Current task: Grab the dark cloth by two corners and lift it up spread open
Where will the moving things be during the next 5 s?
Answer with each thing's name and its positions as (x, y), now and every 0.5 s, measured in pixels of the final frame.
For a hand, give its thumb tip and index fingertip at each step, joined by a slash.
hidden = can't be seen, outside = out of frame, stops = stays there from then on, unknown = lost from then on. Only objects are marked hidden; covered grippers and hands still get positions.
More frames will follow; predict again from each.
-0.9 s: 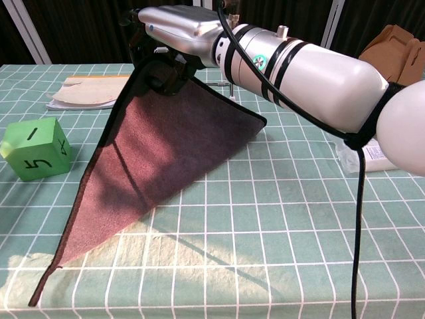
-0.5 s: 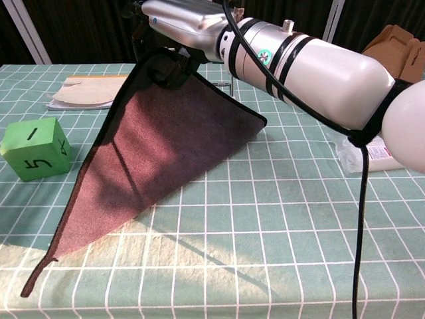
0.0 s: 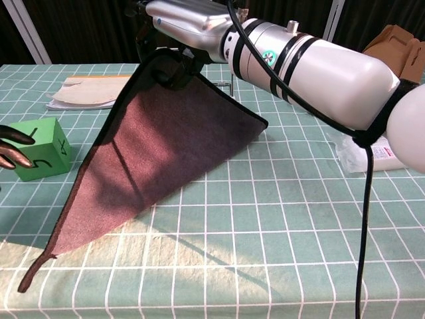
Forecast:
dark cloth: (151, 143) (151, 139) (152, 137) (154, 134) (163, 124) (177, 111) (187, 87) (190, 58) (191, 47) (194, 80) (193, 80)
left hand: (32, 166)/(35, 142) (50, 171)/(60, 172) (76, 193)/(69, 180) (81, 203)/(71, 185) (76, 169)/(72, 153) (93, 115)/(90, 97) (117, 47)/(109, 32) outside outside outside outside
right hand: (153, 72)/(146, 65) (159, 65)/(151, 57) (159, 64)/(151, 56) (162, 60)/(156, 53) (199, 57)/(196, 48) (249, 62)/(245, 51) (264, 42)/(263, 31) outside outside outside (275, 11)/(282, 0)

